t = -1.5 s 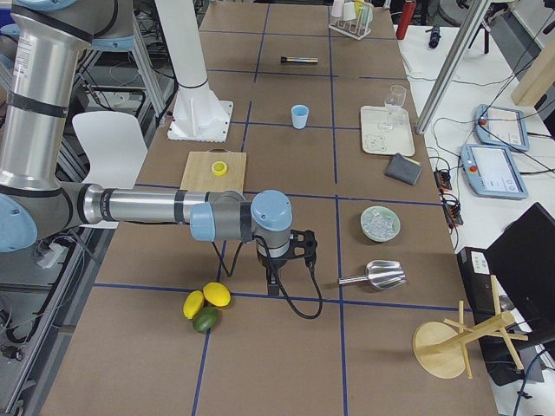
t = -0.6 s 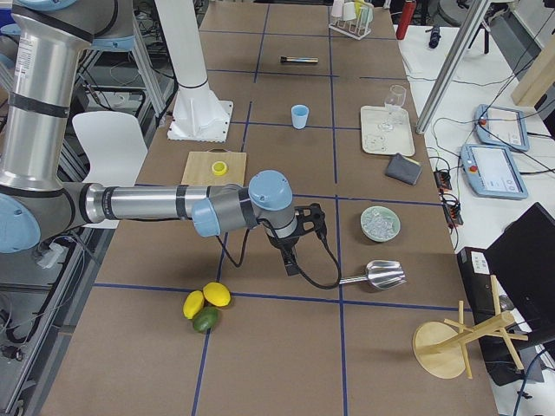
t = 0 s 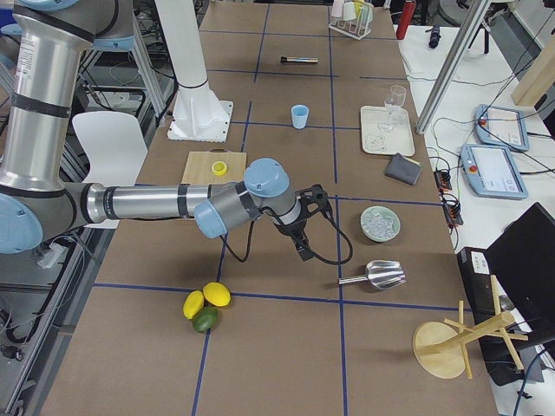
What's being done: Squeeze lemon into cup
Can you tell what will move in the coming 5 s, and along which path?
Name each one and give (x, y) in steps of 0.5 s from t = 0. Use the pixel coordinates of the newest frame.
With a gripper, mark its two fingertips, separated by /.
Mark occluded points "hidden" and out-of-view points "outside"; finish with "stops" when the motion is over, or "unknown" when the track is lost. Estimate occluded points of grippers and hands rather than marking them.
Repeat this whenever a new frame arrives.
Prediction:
robot's right gripper: (298, 228)/(309, 254) (301, 198)/(313, 222) (280, 154)/(289, 176) (255, 143)/(259, 162) (236, 142)/(236, 159) (228, 150)/(227, 166) (224, 153)/(224, 170) (220, 158)/(221, 174) (220, 161)/(221, 175) stops

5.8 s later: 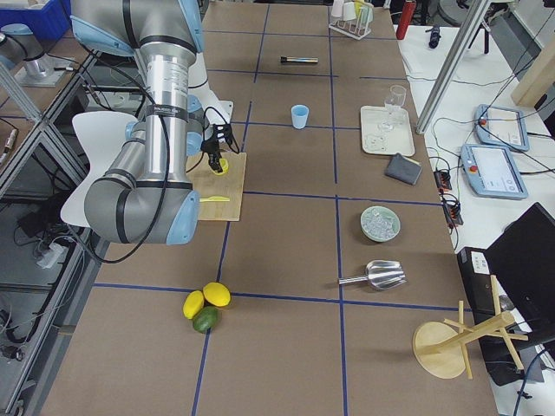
yellow lemon slice: (221, 163) (228, 157) (238, 146) (255, 126) (272, 108) (285, 105) (298, 102) (302, 105) (300, 110) hidden hidden
robot's right gripper: (220, 160)/(221, 171) (225, 154)/(225, 164) (235, 147)/(235, 151) (249, 122)/(248, 125) (271, 107)/(271, 110) (293, 97)/(293, 98) (303, 99)/(303, 101) (298, 101)/(298, 107) (298, 94)/(297, 105) (322, 105)/(327, 119) (339, 154)/(348, 171)

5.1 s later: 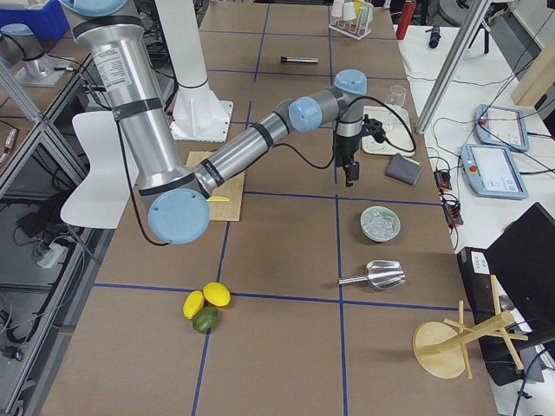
steel muddler with black tip: (299, 60) (299, 60) (299, 60) (299, 60) (299, 60) (300, 59) (300, 58) (307, 57) (325, 55) (330, 55) (327, 62)
robot's left gripper: outside (338, 4)/(332, 11) (328, 36)/(327, 42) (322, 51)/(322, 57) (317, 58)/(316, 63) (314, 60)/(314, 65) (314, 61)/(314, 63) (324, 55)/(322, 58) (345, 53)/(342, 56) (348, 47)/(345, 50) (341, 46)/(336, 47)
robot's right gripper: (338, 167)/(348, 185) (317, 226)/(324, 251) (307, 242)/(311, 270) (306, 242)/(310, 271) stops

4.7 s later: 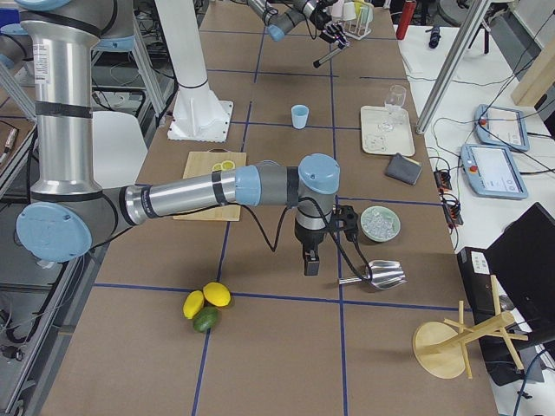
steel muddler with black tip: (331, 55) (325, 66) (319, 77) (313, 89) (307, 101) (305, 102) (312, 91) (321, 77) (326, 66) (318, 60) (310, 55)
robot's left gripper: (346, 45)/(342, 47) (337, 50)/(331, 51) (329, 69)/(324, 71) (322, 82)/(318, 83) (319, 92)/(315, 93) (317, 92)/(313, 93) (322, 73)/(317, 74) (337, 61)/(333, 63) (344, 64)/(340, 68) (341, 61)/(338, 65) (328, 58)/(326, 62)
robot's right gripper: (304, 245)/(308, 273) (304, 246)/(308, 274) (305, 246)/(308, 275) (305, 246)/(308, 275) (304, 247)/(307, 276) (304, 247)/(307, 276) (305, 247)/(307, 276) (302, 248)/(305, 277) (294, 251)/(297, 281) stops

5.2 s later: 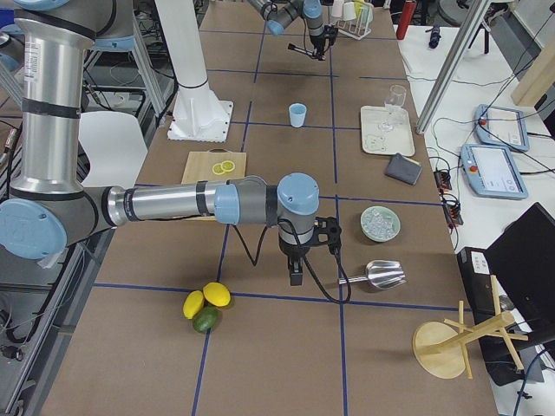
robot's left gripper: (322, 57)/(320, 61) (317, 59)/(316, 62) (316, 61)/(316, 64) (317, 56)/(315, 66) (329, 35)/(325, 45) outside/(331, 3) outside outside stops

